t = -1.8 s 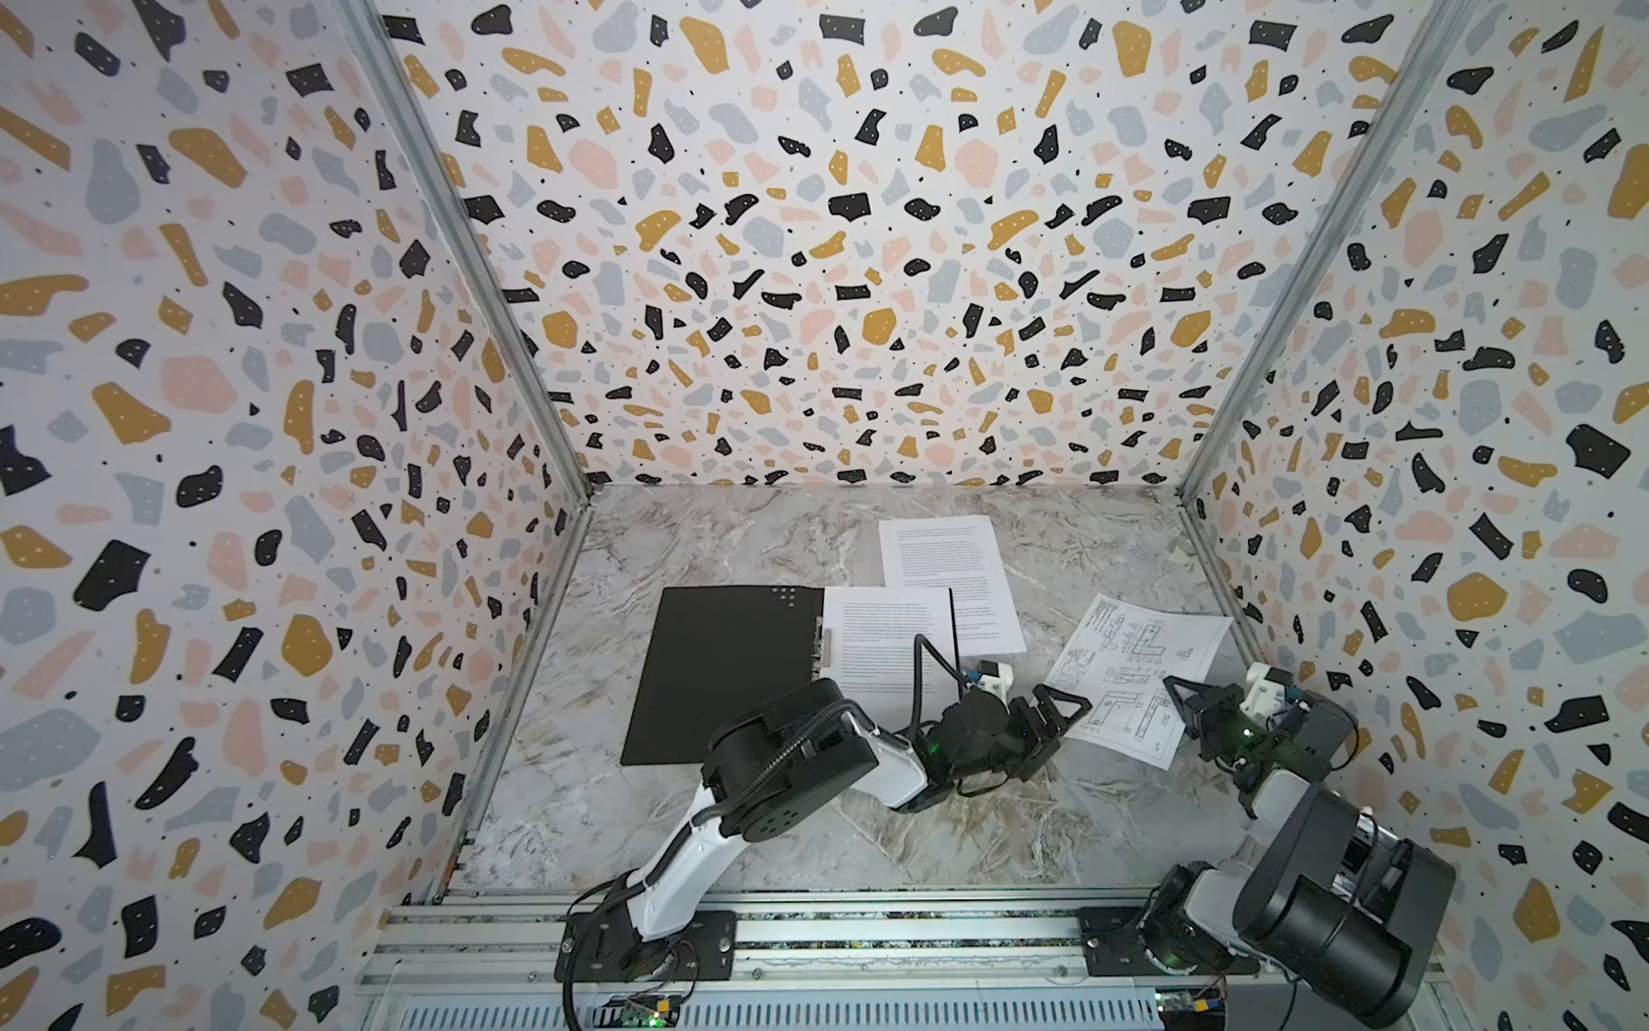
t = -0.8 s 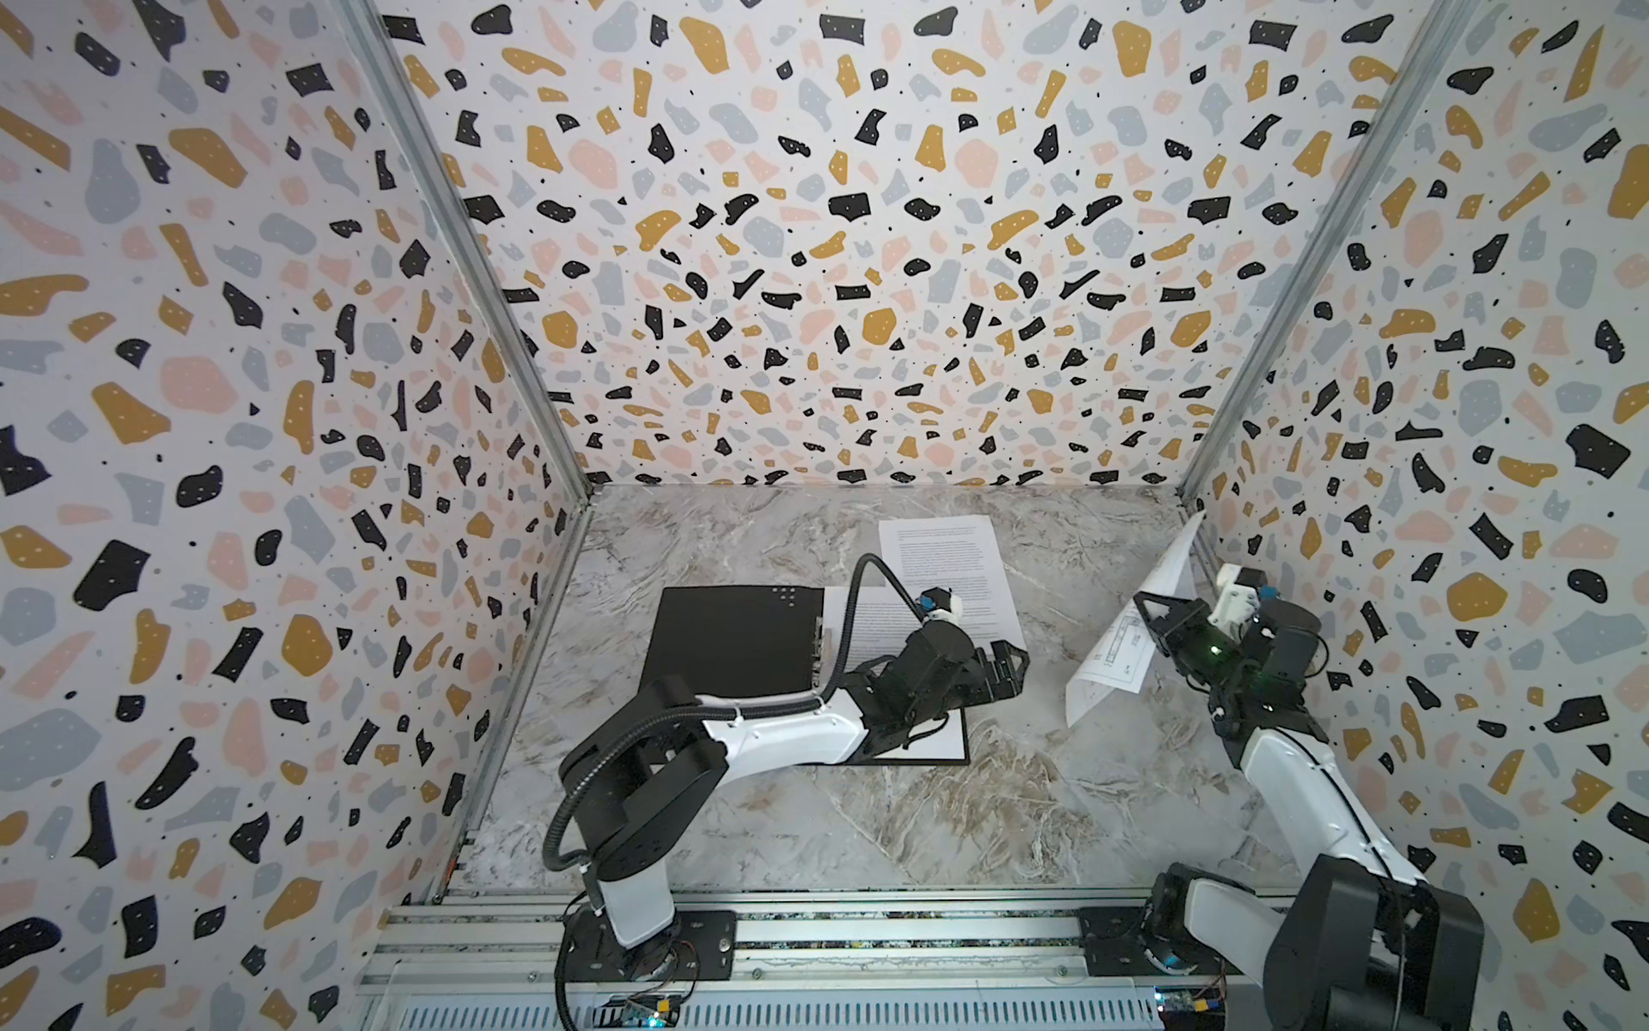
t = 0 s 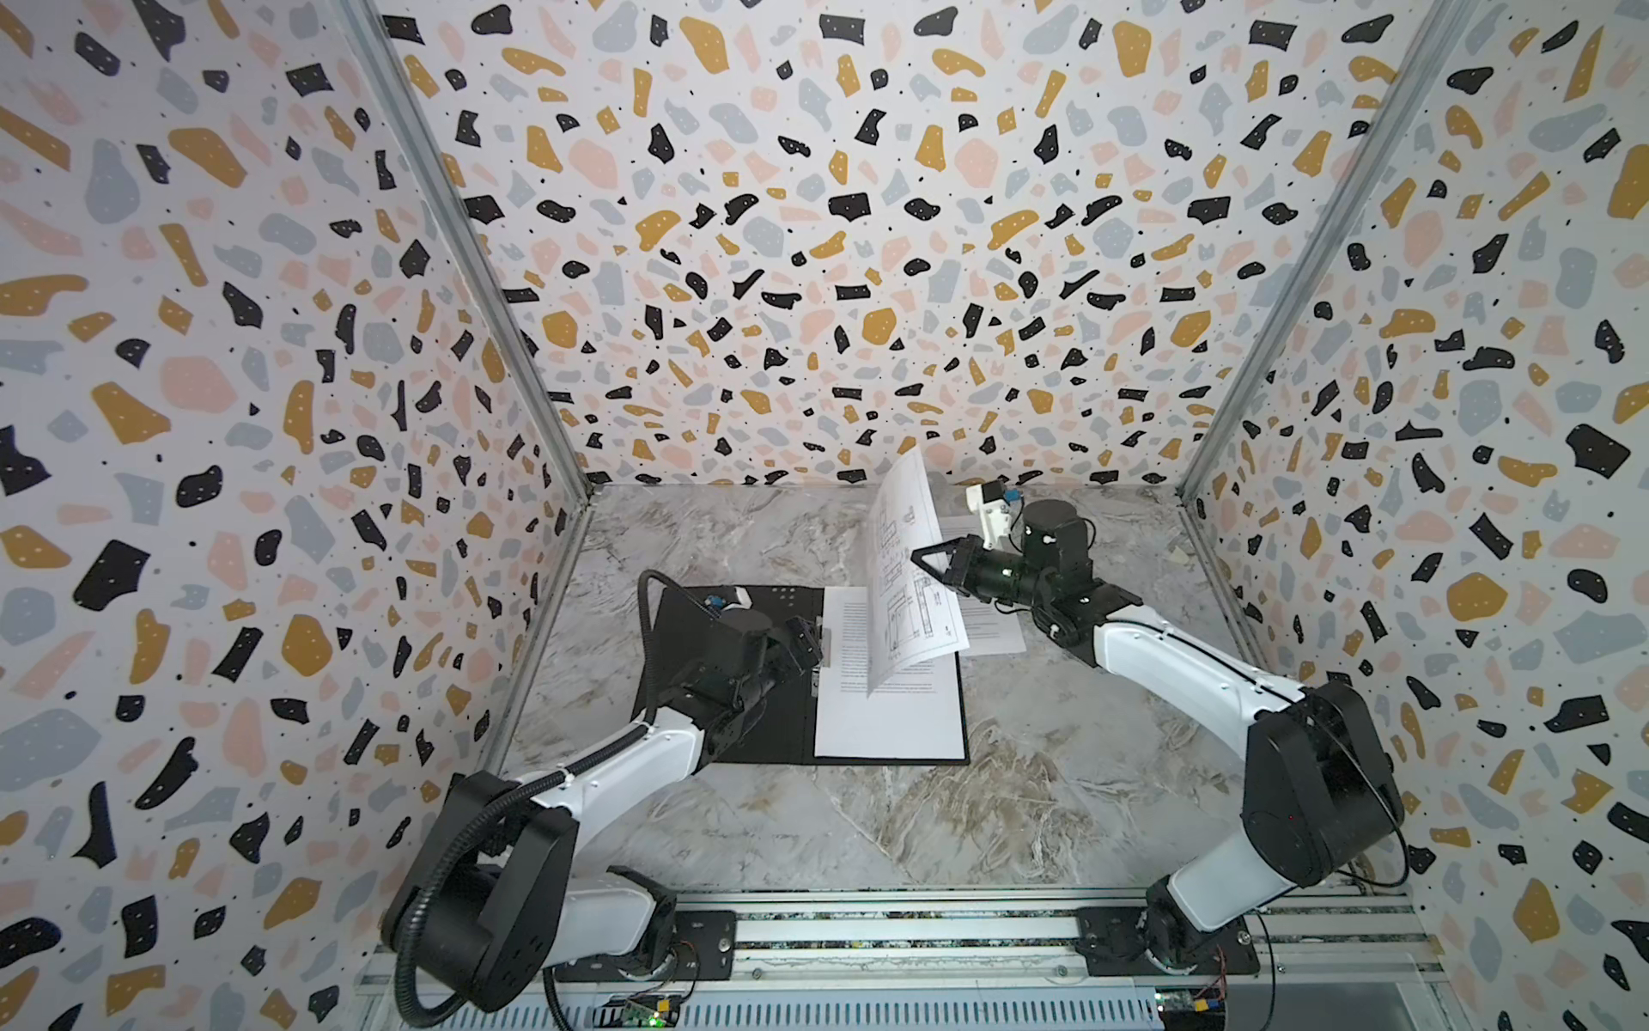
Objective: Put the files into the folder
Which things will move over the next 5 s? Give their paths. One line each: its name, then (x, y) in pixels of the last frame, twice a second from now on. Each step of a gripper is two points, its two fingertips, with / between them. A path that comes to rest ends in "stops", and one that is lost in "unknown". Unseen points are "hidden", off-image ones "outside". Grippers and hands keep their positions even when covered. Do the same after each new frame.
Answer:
paper sheet with technical drawing: (907, 572) (919, 639) (912, 659) (898, 662) stops
left gripper: (819, 650)/(801, 626) (809, 670)/(789, 643) stops
right gripper: (912, 552)/(915, 557) (945, 621)/(947, 626) (945, 644)/(948, 650) (933, 652)/(936, 657) (925, 652)/(928, 657) (923, 652)/(925, 657) (920, 650)/(928, 660) (917, 647)/(930, 663) (915, 644)/(935, 668) (915, 642)/(938, 665) (944, 630)/(964, 653)

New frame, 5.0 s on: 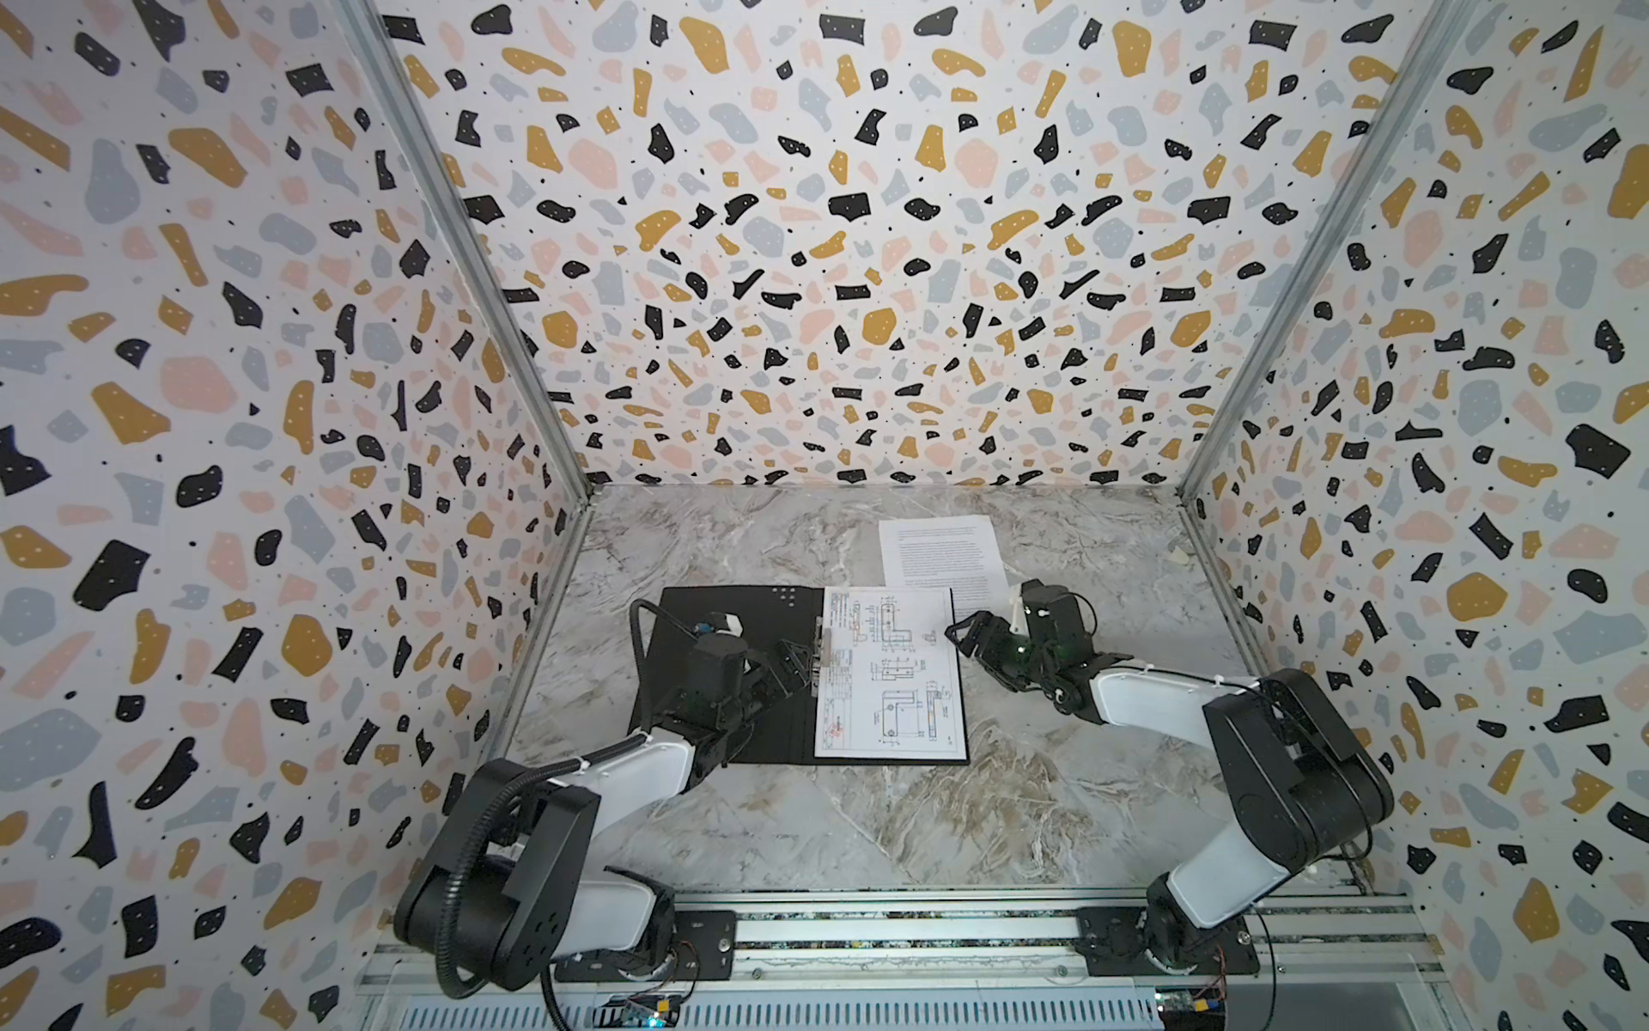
paper sheet with printed text: (951, 585) (951, 585) (951, 585) (953, 585) (966, 588) (992, 595) (1019, 619) (1040, 642) (1052, 659) stops
left gripper: (809, 678)/(791, 647) (809, 678)/(791, 647) (809, 677)/(791, 646) (809, 675)/(791, 644) (809, 674)/(791, 644) (809, 670)/(791, 642) (811, 653)/(793, 628) (827, 641)/(811, 620) (884, 635)/(862, 619) (981, 628)/(962, 612) (1023, 638)/(1007, 620)
right gripper: (946, 629)/(966, 652) (961, 593)/(979, 619) (962, 598)/(982, 623) (972, 604)/(990, 627) (983, 610)/(1002, 633) (1007, 621)/(1026, 644) (1032, 650)/(1053, 675) (1055, 678)/(1075, 707) (1067, 695)/(1088, 726) (1088, 694)/(1106, 725) (1100, 679)/(1115, 709)

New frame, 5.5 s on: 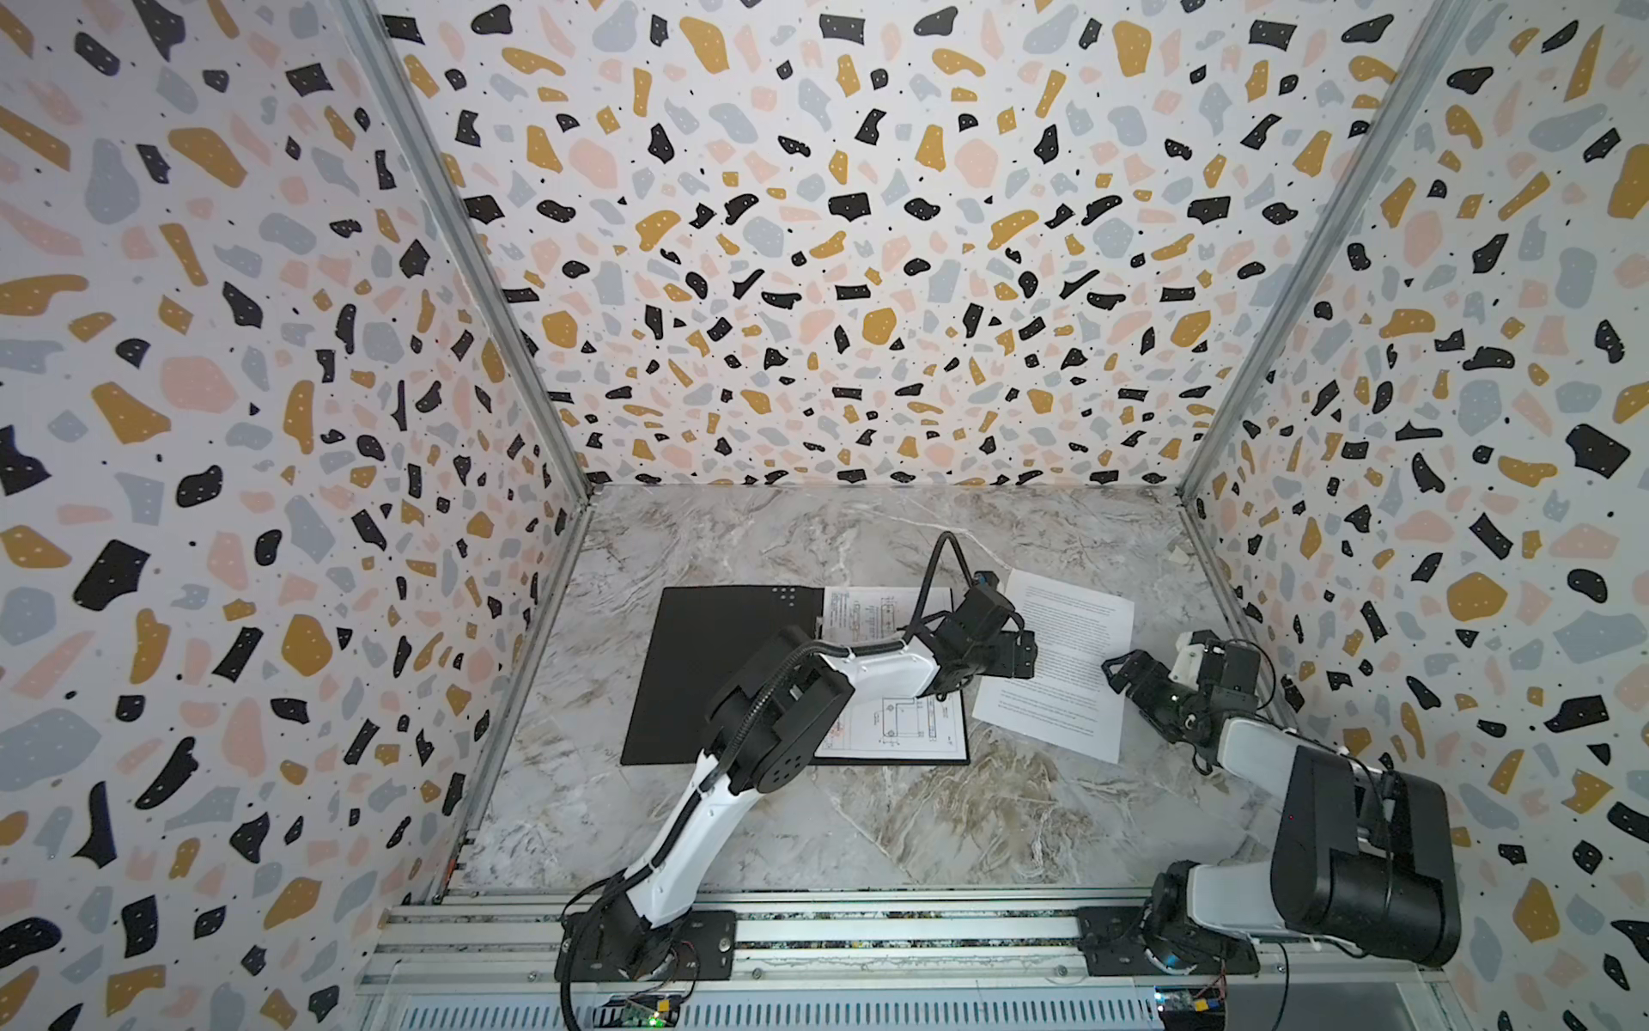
right gripper: (1103, 662)/(1118, 691) (1098, 662)/(1116, 691) (1089, 666)/(1111, 696) (1084, 671)/(1107, 702) (1081, 672)/(1106, 703) (1083, 675)/(1110, 705) (1090, 678)/(1118, 706) (1095, 678)/(1123, 709) (1090, 675)/(1110, 709) (1087, 675)/(1100, 709) (1088, 674)/(1092, 711)

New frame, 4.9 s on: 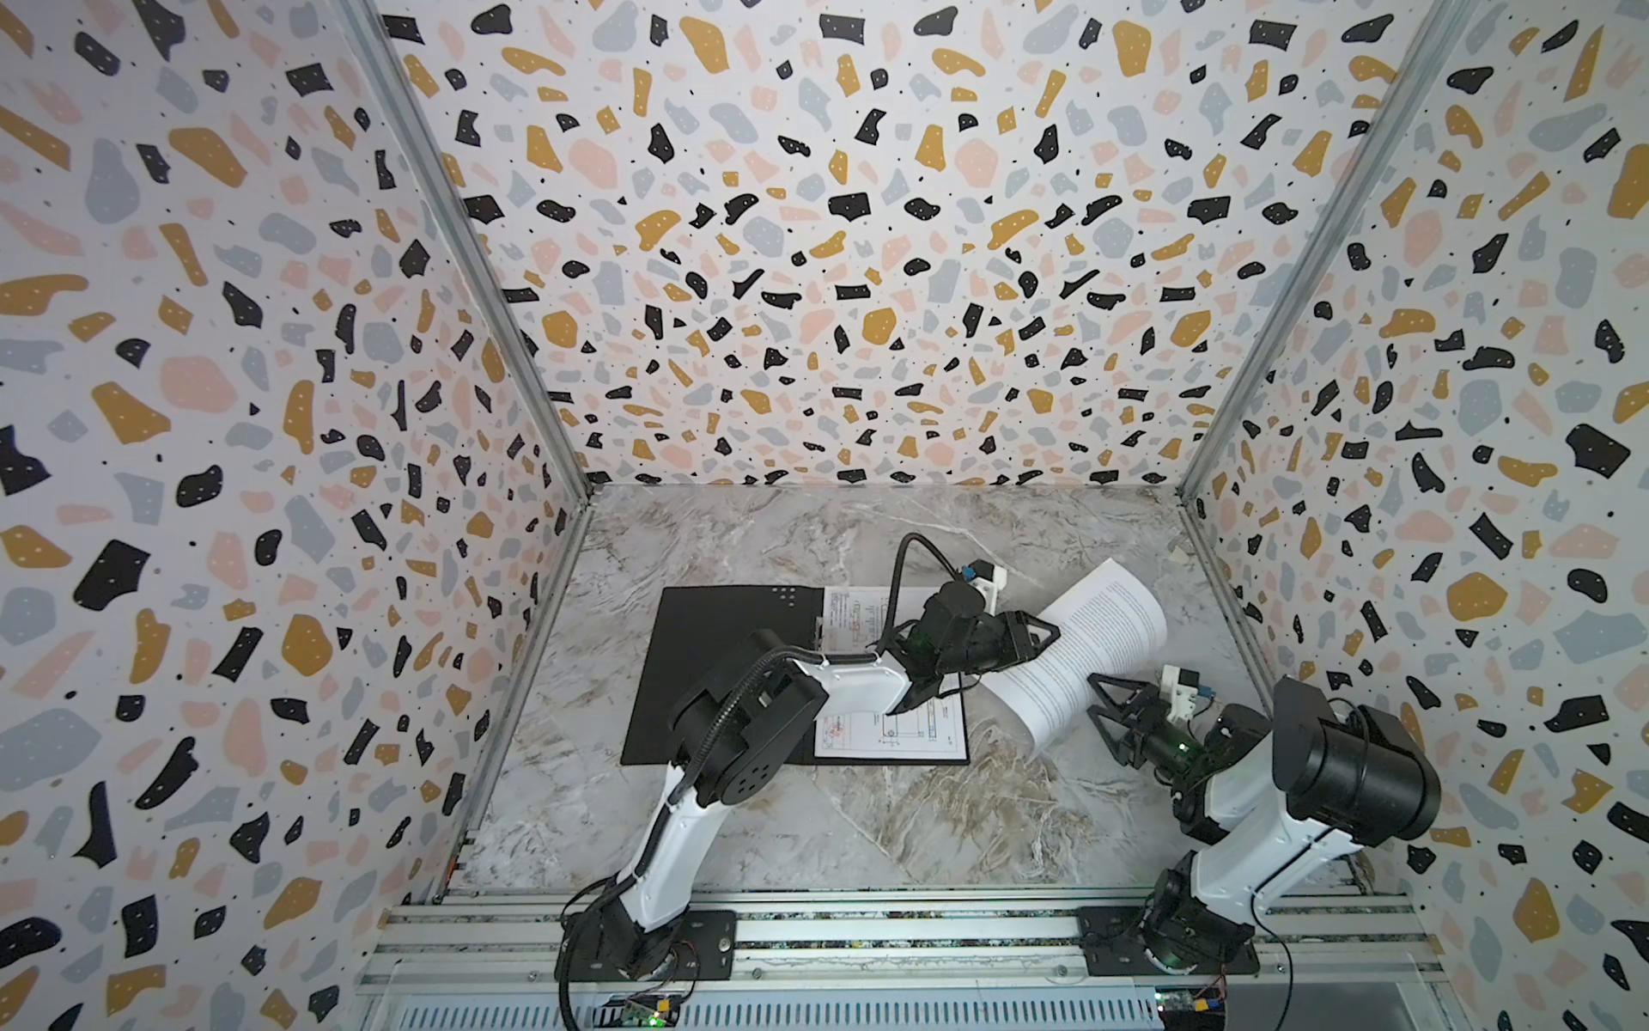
paper sheet with printed text: (1077, 650) (1083, 677) (1085, 683) (1085, 683) (1085, 683) (1089, 683) (1097, 689) (1096, 682) stops
left gripper: (1062, 631)/(1038, 619) (1055, 644)/(1034, 629) (1059, 628)/(1042, 610) (1061, 636)/(1045, 618) (1060, 646)/(1048, 628) (1053, 667)/(1043, 646) (1054, 674)/(1043, 653) (1065, 681)/(1054, 660) (1077, 688)/(1065, 667) (1078, 693)/(1064, 673) (1069, 699)/(1054, 678)
right gripper: (1087, 675)/(1090, 711) (1092, 671)/(1098, 709) (1103, 667)/(1124, 708) (1106, 677)/(1130, 717) (1109, 682)/(1135, 721) (1116, 667)/(1145, 708) (1125, 663)/(1158, 704) (1119, 664)/(1150, 704) (1113, 665)/(1142, 704) stops

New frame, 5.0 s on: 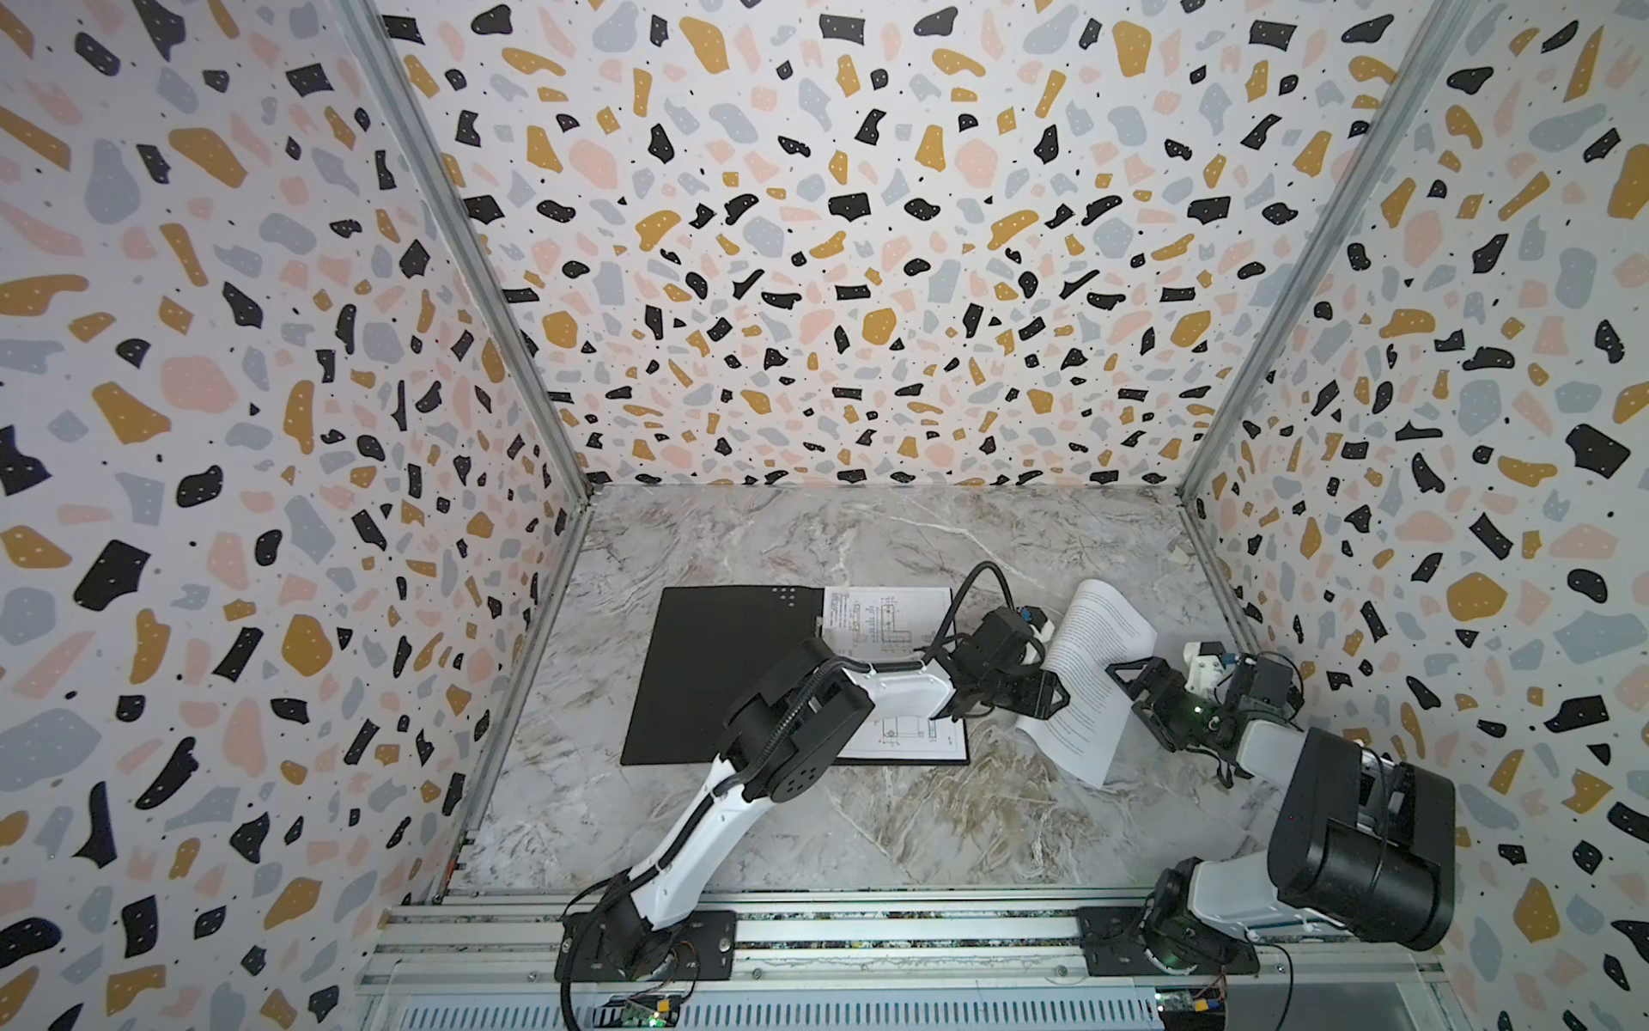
paper sheet with printed text: (1090, 678) (1082, 665) (1077, 655) (1078, 647) (1085, 643) (1091, 652) (1090, 657) (1091, 669) (1098, 686) stops
left gripper: (1069, 699)/(1054, 678) (1064, 682)/(1046, 662) (1064, 669)/(1043, 649) (1070, 654)/(1049, 639) (1073, 642)/(1053, 630) (1071, 643)/(1050, 630) (1067, 648)/(1046, 635) (1058, 663)/(1037, 648) (1059, 683)/(1038, 668) (1062, 691)/(1038, 673) (1067, 678)/(1038, 657)
right gripper: (1105, 665)/(1134, 704) (1110, 670)/(1137, 707) (1109, 673)/(1133, 709) (1102, 673)/(1120, 710) (1100, 672)/(1116, 711) (1103, 667)/(1122, 706) (1114, 662)/(1135, 693) (1124, 667)/(1139, 687) (1129, 675)/(1136, 683) (1134, 680)/(1139, 686) (1147, 670)/(1149, 675)

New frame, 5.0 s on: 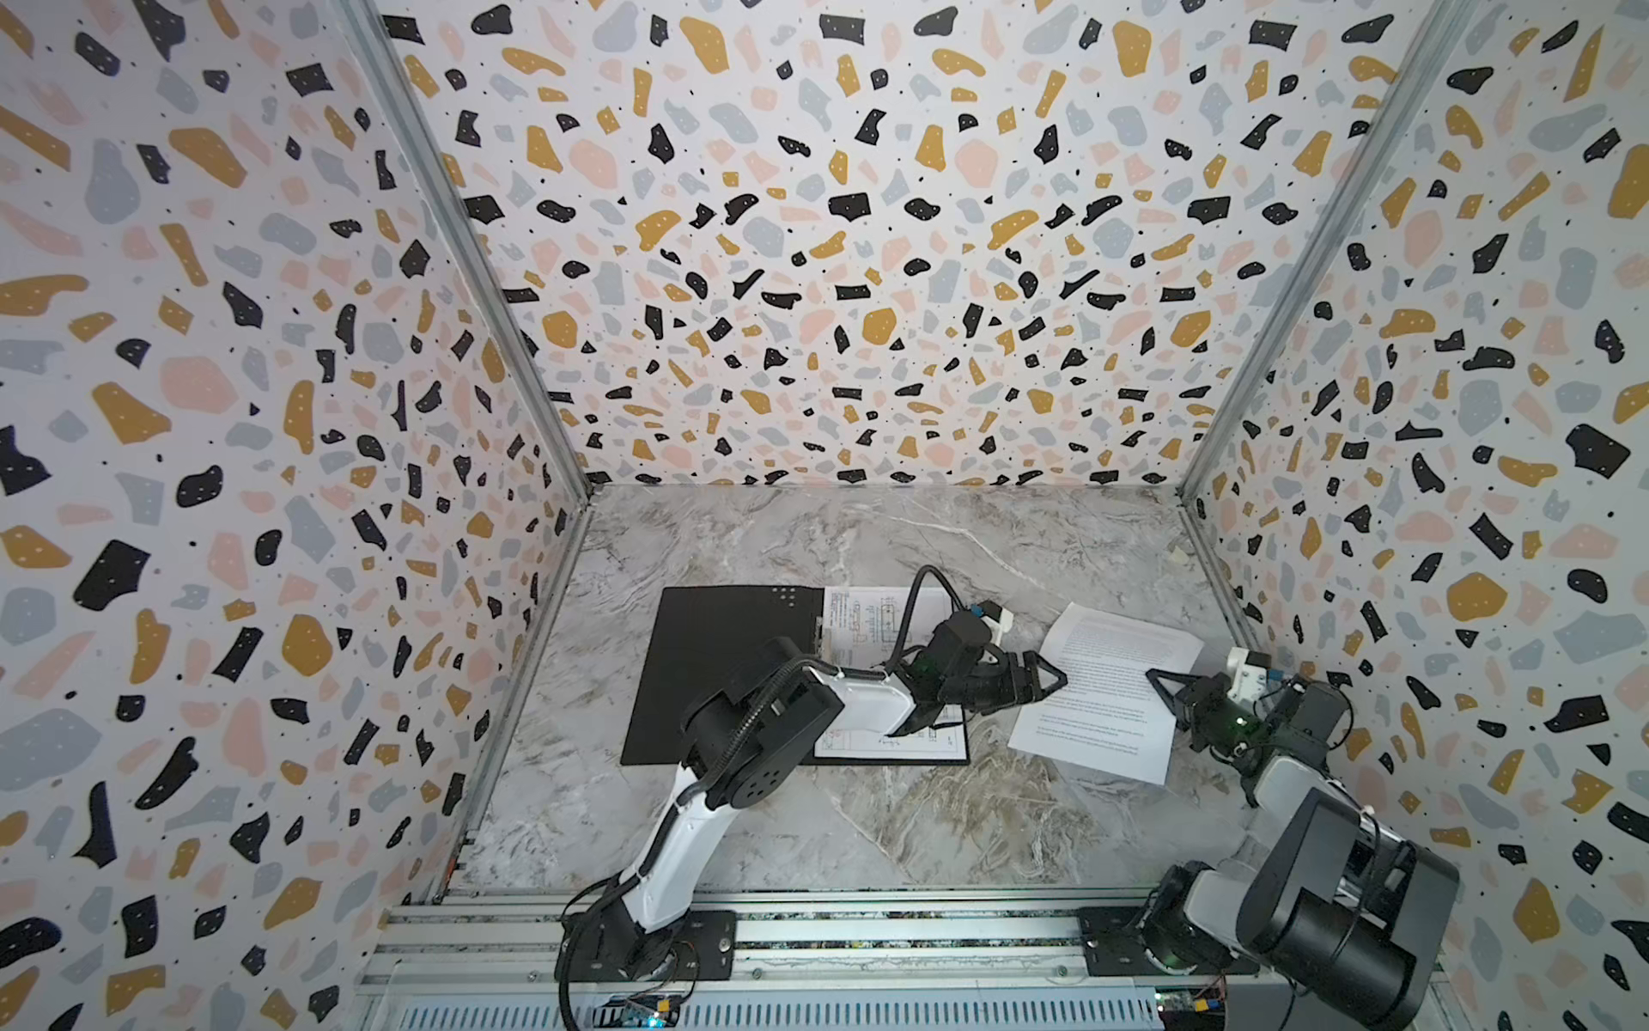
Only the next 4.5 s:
paper sheet with technical drawing: (889, 670) (889, 670) (889, 670) (889, 670) (889, 670) (889, 670) (889, 670) (897, 670) (910, 670) (922, 670)
paper sheet with printed text: (1108, 691) (1113, 655) (1026, 601) (889, 585) (908, 650) (910, 661) (908, 660) (911, 660) (918, 661) (925, 662)
open black folder: (801, 673) (801, 673) (801, 673) (801, 673) (801, 673) (801, 673) (801, 673) (809, 674) (822, 677) (835, 679)
left gripper: (1067, 678)/(1038, 657) (1064, 644)/(1033, 624) (912, 611)/(897, 595) (812, 631)/(794, 611) (820, 655)/(800, 630) (833, 660)/(811, 638) (847, 660)/(822, 642) (862, 662)/(836, 646) (876, 667)/(850, 650) (891, 671)/(865, 653)
right gripper: (1147, 670)/(1149, 675) (1134, 608)/(1136, 613) (1010, 570)/(1013, 575) (884, 557)/(886, 562) (929, 621)/(931, 626) (939, 635)/(941, 640) (940, 636)/(943, 641) (944, 637)/(947, 642) stops

